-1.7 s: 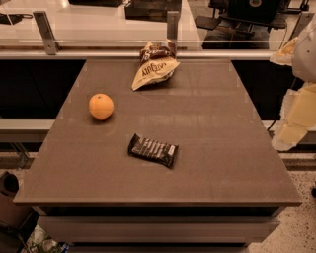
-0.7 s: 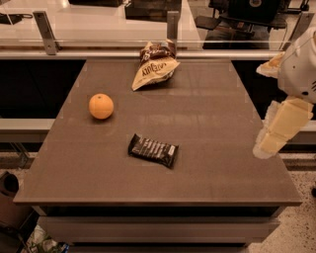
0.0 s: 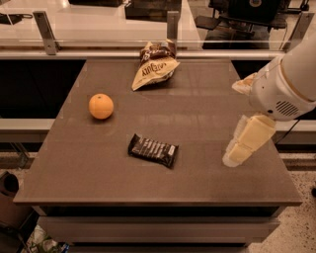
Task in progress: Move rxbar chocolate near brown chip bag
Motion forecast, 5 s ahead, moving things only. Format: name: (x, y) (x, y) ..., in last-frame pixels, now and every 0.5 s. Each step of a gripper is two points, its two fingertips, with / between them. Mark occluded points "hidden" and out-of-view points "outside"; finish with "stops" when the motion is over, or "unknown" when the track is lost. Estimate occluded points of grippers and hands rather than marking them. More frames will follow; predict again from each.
white robot gripper with cream fingers: (228, 162)/(234, 86) (206, 167)/(216, 96) (189, 169)/(203, 104) (178, 170)/(195, 108) (176, 171)/(194, 110) (171, 174)/(191, 116) (164, 176)/(186, 120) (155, 177)/(178, 121) (148, 174)/(172, 120) (141, 168)/(168, 119) (142, 157)/(162, 122)

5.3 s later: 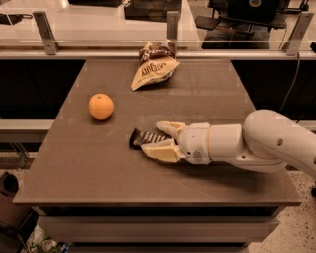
black rxbar chocolate bar: (154, 142) (157, 138) (163, 134) (173, 124) (188, 106) (203, 88) (215, 71) (220, 63) (217, 62) (210, 63) (205, 64)
white robot gripper with cream fingers: (143, 148)/(158, 124) (147, 141)/(156, 126) (153, 137)/(161, 122) (163, 126)/(172, 113) (178, 107)/(188, 96) (193, 88)/(204, 79) (206, 71)/(216, 63) (212, 62)/(221, 55) (210, 60)/(219, 54) (203, 62)/(212, 56) (198, 63)/(207, 57)

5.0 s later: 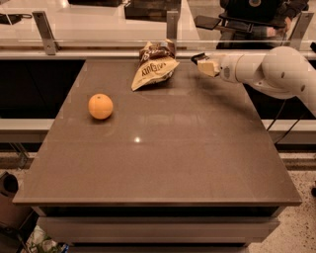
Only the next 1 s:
black rxbar chocolate bar: (205, 64) (201, 67) (196, 80)
white robot gripper with cream fingers: (198, 63)/(207, 57) (194, 63)/(204, 57) (189, 67)/(203, 59)

